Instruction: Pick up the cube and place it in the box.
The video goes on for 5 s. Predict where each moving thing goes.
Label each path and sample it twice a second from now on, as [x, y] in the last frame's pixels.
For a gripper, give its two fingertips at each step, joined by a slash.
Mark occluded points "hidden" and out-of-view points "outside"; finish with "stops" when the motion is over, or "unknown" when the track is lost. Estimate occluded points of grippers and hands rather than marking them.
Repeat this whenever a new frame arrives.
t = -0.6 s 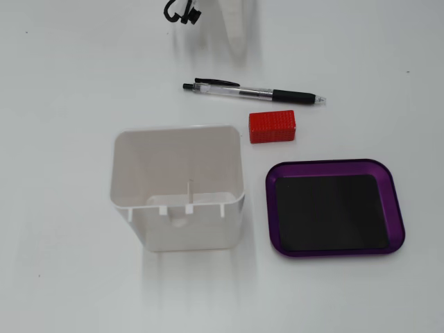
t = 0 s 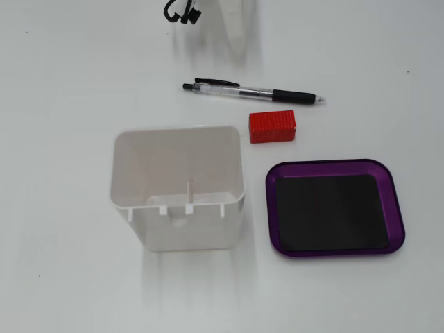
red block: [272, 127] [272, 127] [272, 127] [272, 127] [272, 127] [272, 125] [278, 113] [330, 96] [366, 130] [358, 170] [359, 187]
white robot gripper: [238, 54]/[237, 50] [251, 81]/[249, 69] [264, 108]/[261, 88] [276, 132]/[272, 105] [279, 143]/[275, 113] [276, 140]/[274, 116] [283, 125]/[280, 107] [339, 104]/[328, 88] [379, 136]/[364, 121] [369, 178]/[356, 160] [364, 174]/[350, 158]

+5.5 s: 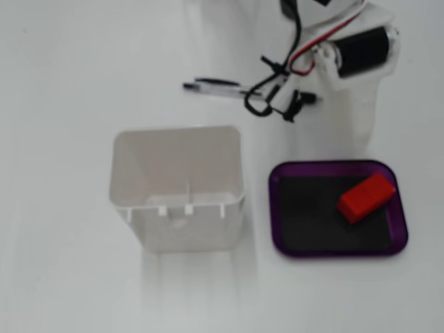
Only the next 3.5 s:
white robot gripper: [361, 152]/[345, 141] outside outside [232, 65]/[230, 49] [232, 59]/[230, 50] [232, 55]/[230, 51] stops

